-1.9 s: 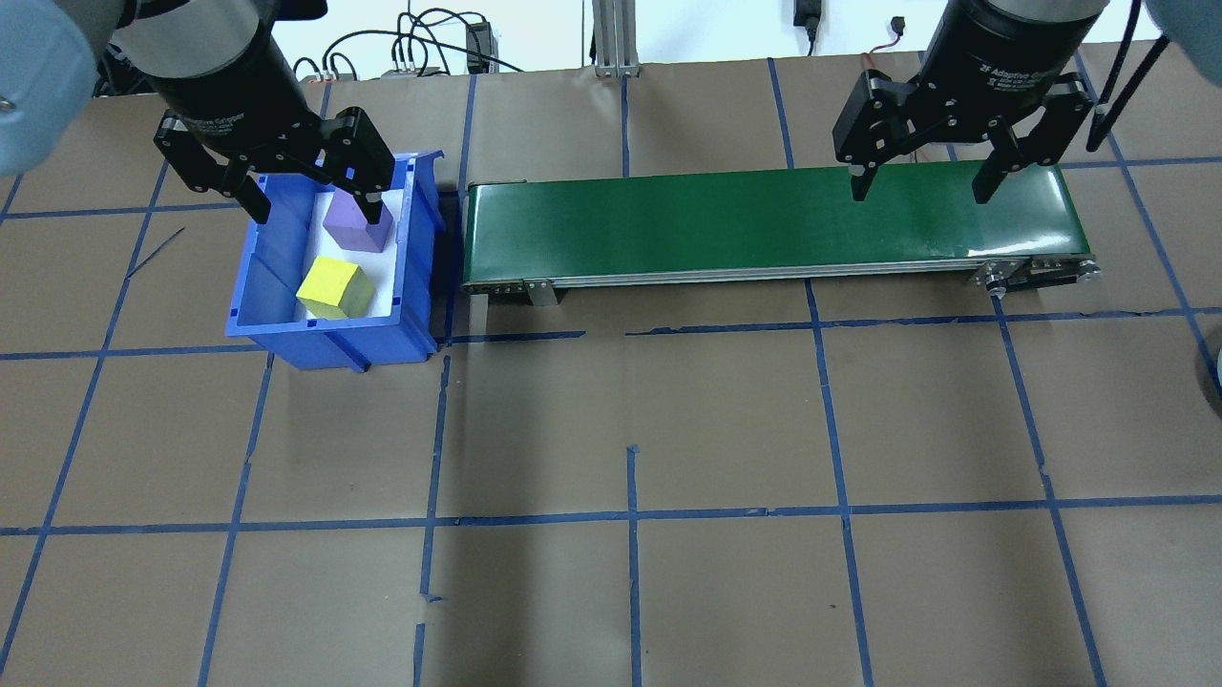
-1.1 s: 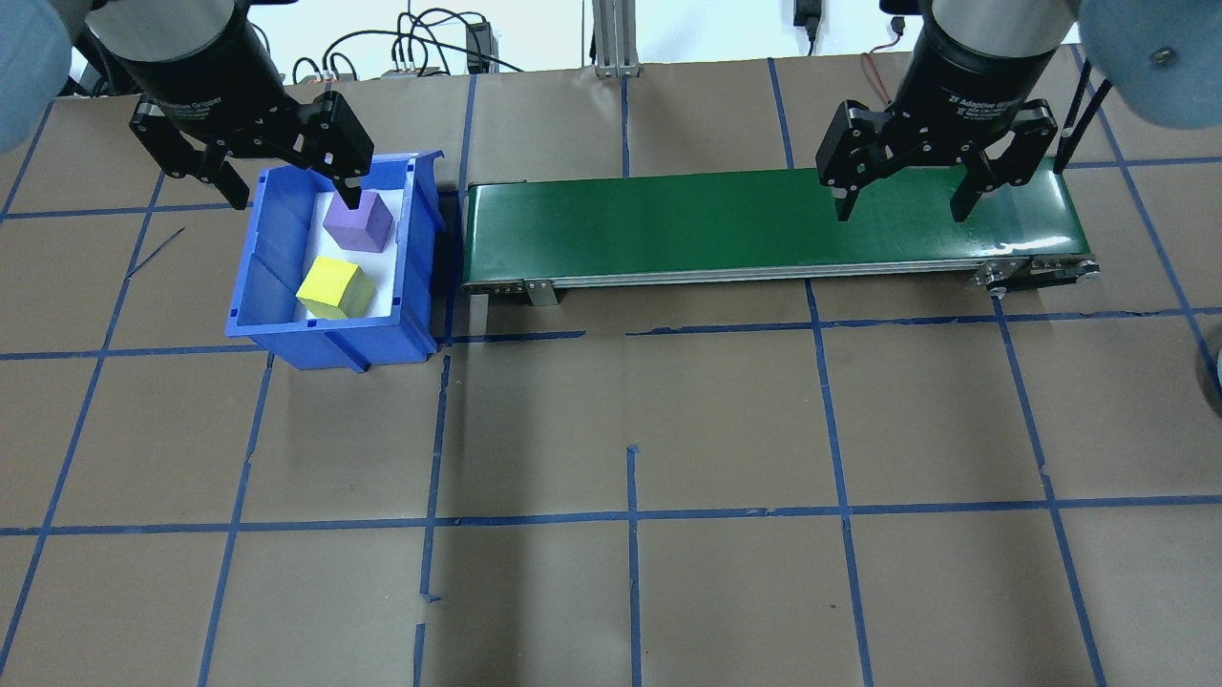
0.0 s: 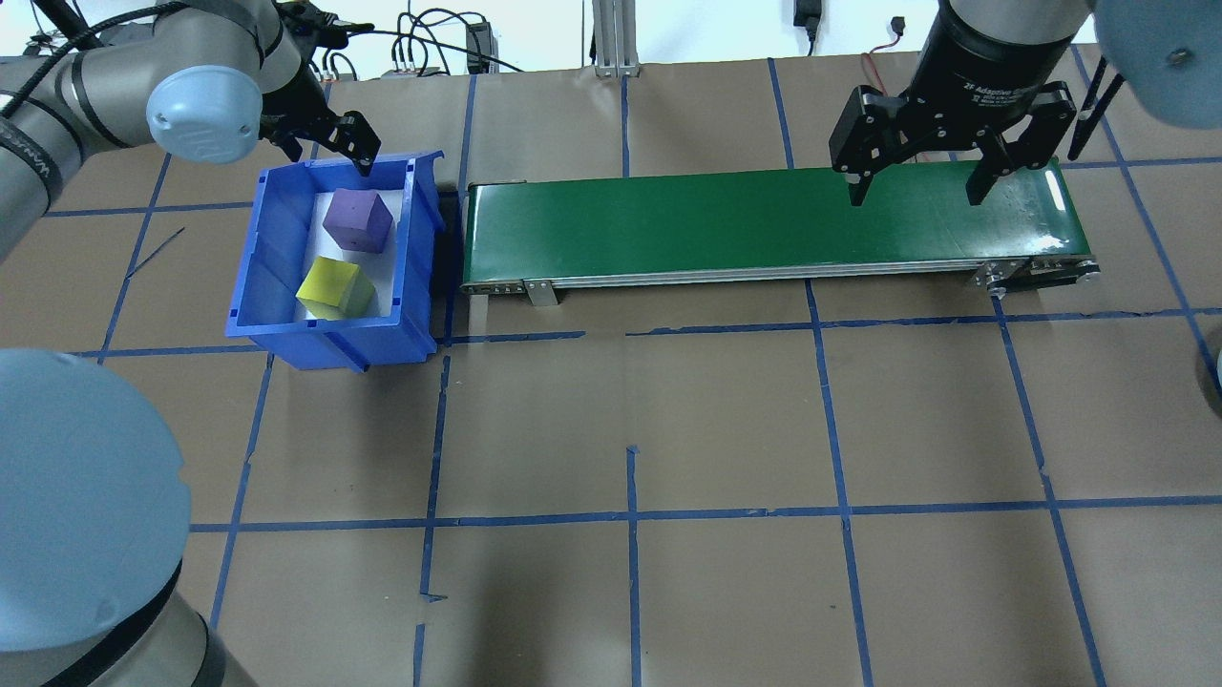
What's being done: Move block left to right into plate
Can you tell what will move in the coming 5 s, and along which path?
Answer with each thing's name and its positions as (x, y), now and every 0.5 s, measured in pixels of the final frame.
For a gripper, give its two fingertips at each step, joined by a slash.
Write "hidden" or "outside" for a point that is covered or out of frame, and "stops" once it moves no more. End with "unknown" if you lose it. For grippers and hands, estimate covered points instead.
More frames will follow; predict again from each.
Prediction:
purple block: (357, 221) (357, 221) (356, 219) (335, 192) (442, 169) (524, 204) (538, 203) (562, 200) (598, 198) (624, 198) (651, 196)
left gripper: (292, 158)/(367, 172) (318, 186)/(384, 201) (331, 197)/(379, 214) (308, 171)/(360, 188) (407, 152)/(466, 167) (485, 185)/(542, 200) (468, 178)/(536, 190) (394, 166)/(479, 179) (271, 231)/(340, 258) (292, 280)/(350, 303) (299, 279)/(345, 301)

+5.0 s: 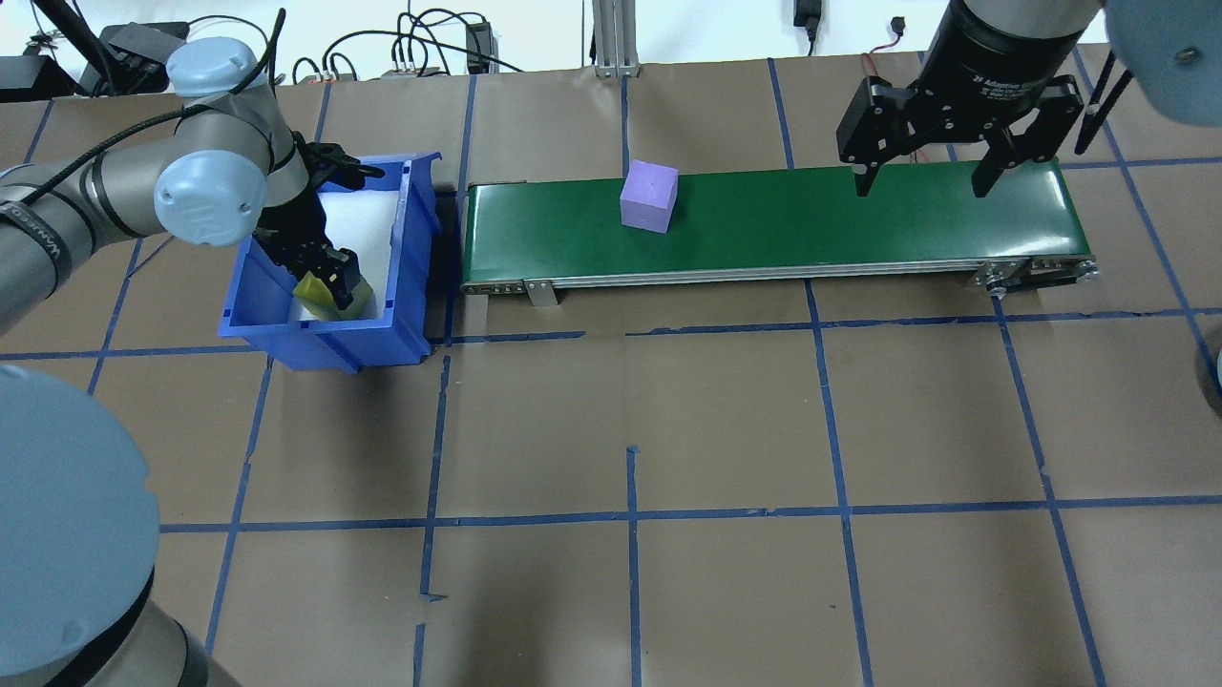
purple block: (649, 197) (673, 195) (698, 193) (724, 193) (743, 192) (773, 190) (800, 189) (825, 188) (849, 187) (874, 186) (899, 185)
yellow block: (330, 290) (323, 240) (419, 215) (484, 207) (505, 210) (540, 213) (569, 214) (593, 213) (616, 212) (642, 211) (666, 209)
left gripper: (300, 284)/(346, 305) (289, 225)/(339, 250) (387, 200)/(436, 223) (454, 192)/(506, 215) (460, 194)/(519, 216) (390, 188)/(479, 204) (331, 210)/(438, 223) (304, 234)/(415, 237) (291, 219)/(403, 213) (285, 207)/(397, 200) (285, 206)/(396, 198)
right gripper: (861, 193)/(980, 195) (861, 193)/(980, 195) (865, 192)/(983, 193) (870, 190)/(988, 193) (878, 184)/(995, 189) (915, 153)/(1027, 162) (955, 123)/(1054, 138) (953, 118)/(1035, 136) (931, 133)/(1006, 150) (916, 139)/(988, 158) (906, 143)/(975, 165)

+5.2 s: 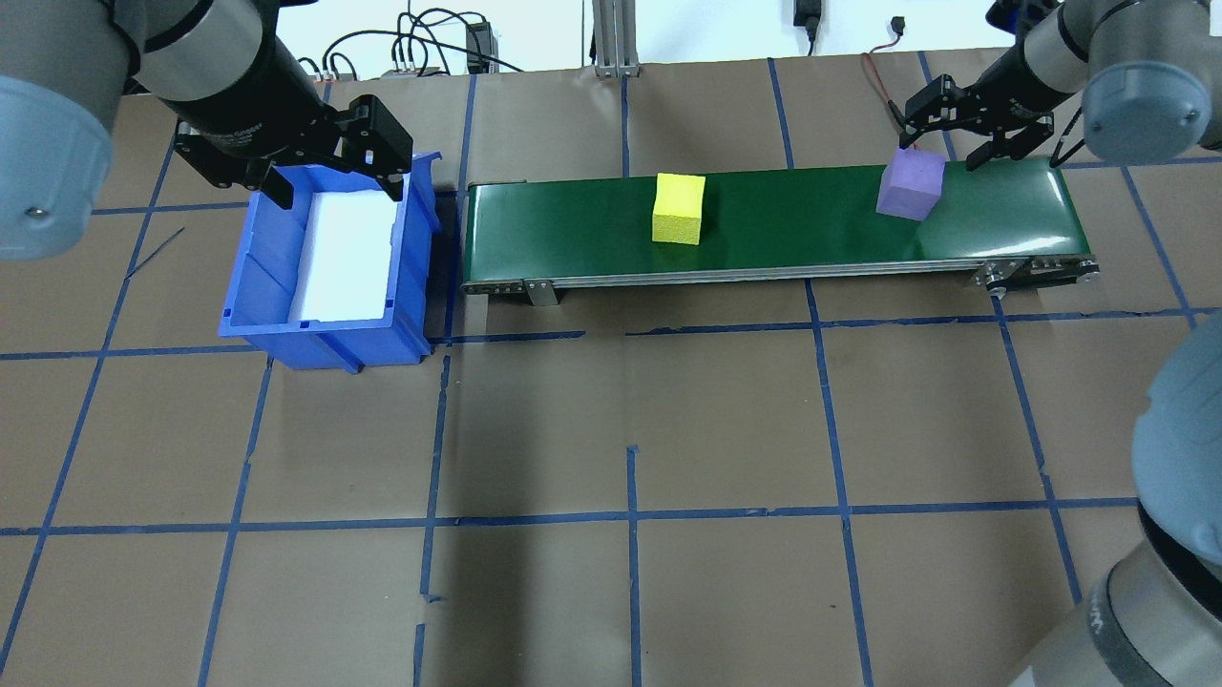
purple block: (911, 185) (937, 183) (988, 180) (1110, 203) (1209, 235) hidden hidden hidden hidden hidden hidden
yellow block: (678, 208) (704, 208) (729, 206) (753, 205) (779, 203) (804, 202) (826, 202) (859, 200) (884, 198) (911, 197) (939, 199)
right gripper: (903, 145)/(970, 168) (901, 161)/(975, 178) (960, 175)/(1029, 175) (1088, 201)/(1138, 198) (1193, 237)/(1220, 237) outside outside outside (1054, 167)/(1134, 183) (937, 132)/(1011, 161) (923, 157)/(994, 177)

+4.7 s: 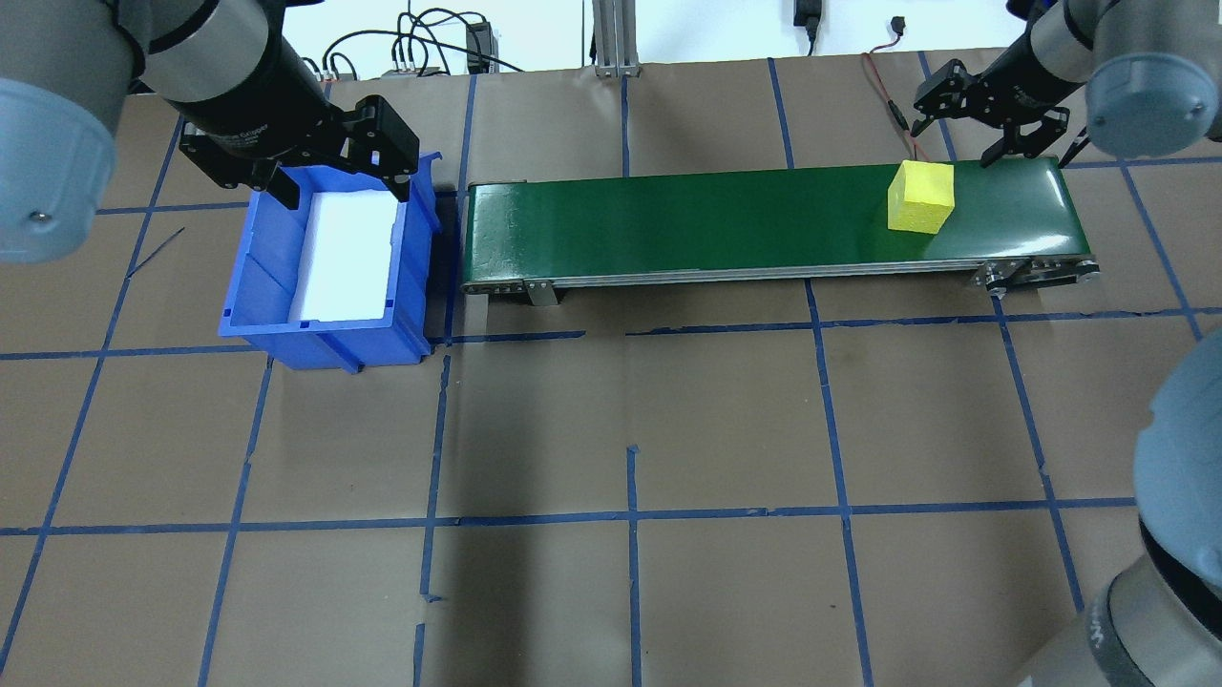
yellow block: (920, 197) (949, 200) (997, 202) (1060, 202) hidden hidden hidden hidden hidden hidden hidden
right gripper: (913, 134)/(985, 164) (929, 170)/(999, 185) (967, 197)/(1038, 196) (1027, 202)/(1102, 191) outside outside outside outside outside outside (1178, 315)/(1220, 312)

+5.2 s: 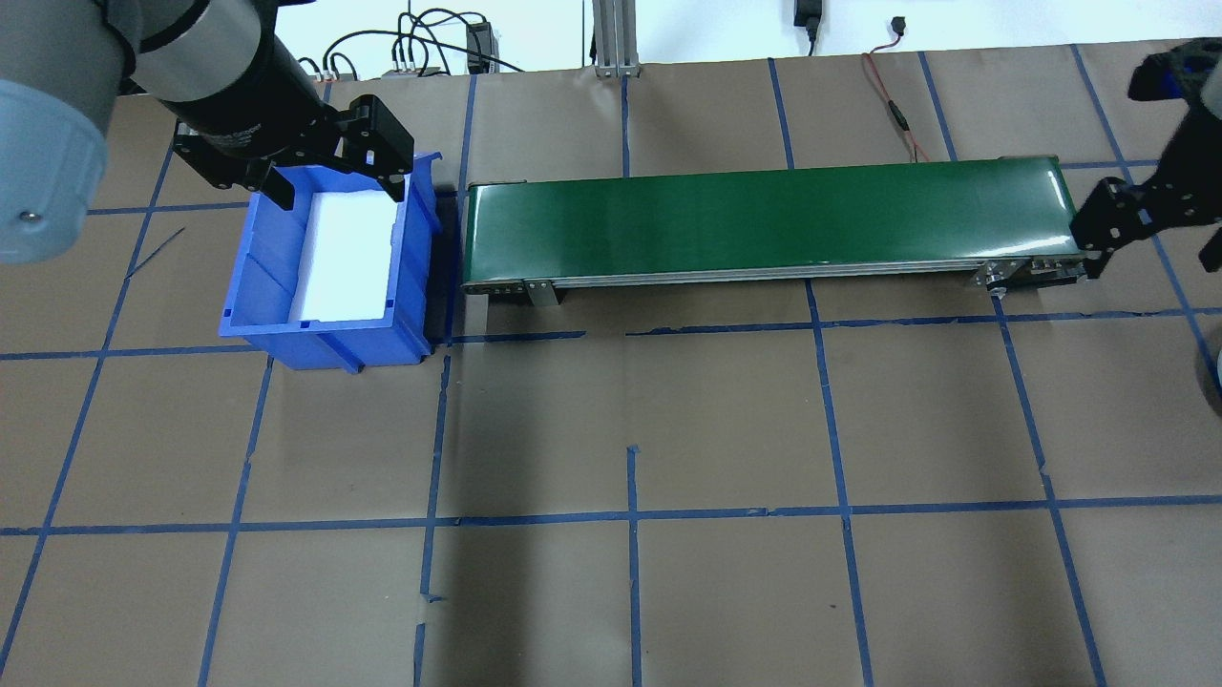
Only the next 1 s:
right gripper: (1092, 275)/(1209, 267) (932, 193)/(1051, 187) (852, 174)/(974, 174)

